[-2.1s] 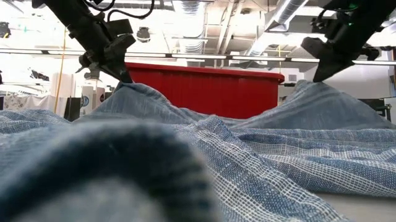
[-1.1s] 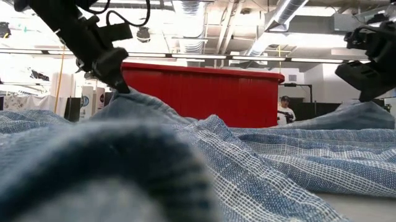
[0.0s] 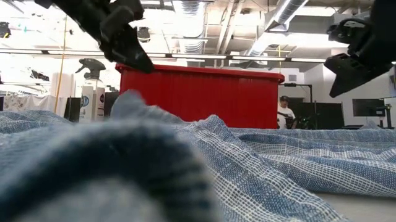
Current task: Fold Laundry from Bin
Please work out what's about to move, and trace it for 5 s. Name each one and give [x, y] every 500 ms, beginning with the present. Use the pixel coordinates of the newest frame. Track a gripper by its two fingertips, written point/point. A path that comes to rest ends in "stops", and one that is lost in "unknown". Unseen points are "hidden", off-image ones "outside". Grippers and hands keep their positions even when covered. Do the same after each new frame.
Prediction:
left gripper: [148, 73]/[154, 69] [146, 85]/[153, 82] [136, 99]/[147, 94] [123, 116]/[142, 107] [139, 114]/[147, 112] [146, 102]/[150, 100] [128, 94]/[132, 91] [118, 107]/[123, 104] [118, 87]/[125, 82] [94, 101]/[105, 95] [79, 111]/[92, 106]
right gripper: [330, 95]/[333, 98] [325, 107]/[331, 111] [327, 108]/[332, 112] [327, 108]/[332, 112] [326, 109]/[331, 112] [324, 109]/[330, 113] [319, 111]/[324, 115] [308, 126]/[314, 130] [306, 129]/[313, 132] [306, 130]/[312, 133] [308, 133]/[315, 136]

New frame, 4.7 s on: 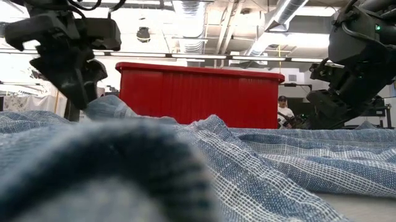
left gripper: [82, 110]/[95, 104] [78, 112]/[90, 107] [103, 76]/[110, 73] [123, 80]/[128, 78] [139, 110]/[144, 107] [139, 126]/[147, 122] [150, 109]/[155, 107] [147, 86]/[153, 82] [119, 100]/[127, 94] [129, 30]/[134, 27] [114, 69]/[123, 68]
right gripper: [306, 130]/[312, 133] [310, 134]/[316, 138] [310, 135]/[316, 138] [310, 136]/[316, 139] [310, 136]/[316, 139] [311, 136]/[317, 139] [311, 136]/[317, 139] [311, 136]/[317, 139] [311, 136]/[317, 139] [313, 136]/[319, 139] [315, 136]/[322, 139]

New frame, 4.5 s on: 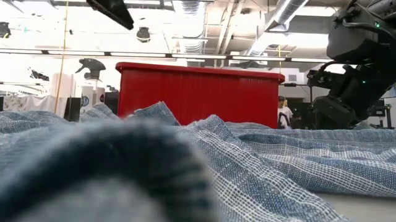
left gripper: [129, 30]/[134, 27] [114, 69]/[123, 68] [98, 108]/[113, 109] [101, 114]/[111, 116] [105, 112]/[110, 112] [84, 104]/[89, 103] [62, 108]/[67, 107] [42, 120]/[48, 120] [45, 122]/[51, 121] [46, 118]/[51, 117] [66, 98]/[71, 97]
right gripper: [313, 136]/[319, 139] [315, 136]/[322, 139] [318, 136]/[324, 139] [318, 136]/[324, 139] [319, 136]/[325, 139] [319, 136]/[325, 139] [293, 124]/[299, 128] [248, 104]/[256, 110] [224, 115]/[231, 121] [212, 129]/[219, 133] [213, 134]/[220, 137]

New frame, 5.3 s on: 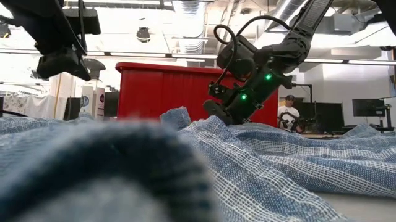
left gripper: [85, 81]/[91, 79] [84, 64]/[89, 62] [95, 94]/[100, 92] [89, 103]/[100, 99] [82, 112]/[101, 107] [73, 121]/[102, 115] [70, 125]/[97, 119] [75, 125]/[88, 122] [77, 125]/[84, 123] [90, 114]/[94, 113] [93, 113]/[98, 111]
right gripper: [213, 134]/[220, 138] [213, 134]/[220, 138] [214, 134]/[221, 138] [214, 134]/[221, 138] [214, 134]/[221, 138] [214, 134]/[221, 138] [214, 134]/[221, 138] [214, 134]/[221, 138] [214, 134]/[221, 138] [178, 100]/[183, 104] [118, 106]/[123, 111]

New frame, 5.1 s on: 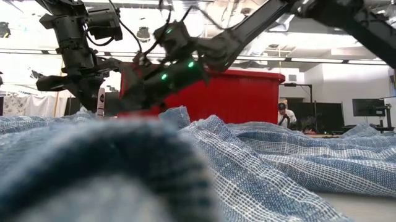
left gripper: [93, 113]/[98, 112] [93, 113]/[98, 112] [82, 114]/[87, 113] [55, 116]/[60, 116] [67, 128]/[73, 128] [76, 138]/[83, 137] [45, 141]/[52, 141] [55, 137]/[62, 137] [66, 134]/[72, 133] [73, 130]/[80, 128] [77, 127]/[84, 124]
right gripper: [105, 110]/[111, 115] [114, 124]/[120, 129] [120, 134]/[126, 138] [122, 136]/[129, 140] stops

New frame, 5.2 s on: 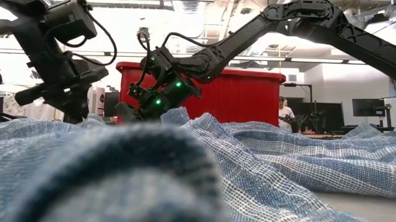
left gripper: [79, 126]/[85, 123] [77, 125]/[94, 119] [81, 127]/[99, 121] [75, 138]/[90, 133] [68, 143]/[79, 139] [67, 142]/[75, 139] [70, 138]/[77, 135] [69, 132]/[76, 129] [62, 132]/[73, 129] [69, 128]/[83, 123] [85, 118]/[97, 113]
right gripper: [125, 136]/[132, 140] [125, 137]/[132, 140] [125, 137]/[132, 141] [125, 137]/[132, 141] [125, 137]/[132, 141] [125, 137]/[132, 141] [127, 138]/[134, 141] [129, 138]/[136, 142] [132, 139]/[138, 143] [135, 140]/[142, 143] [140, 141]/[147, 144]

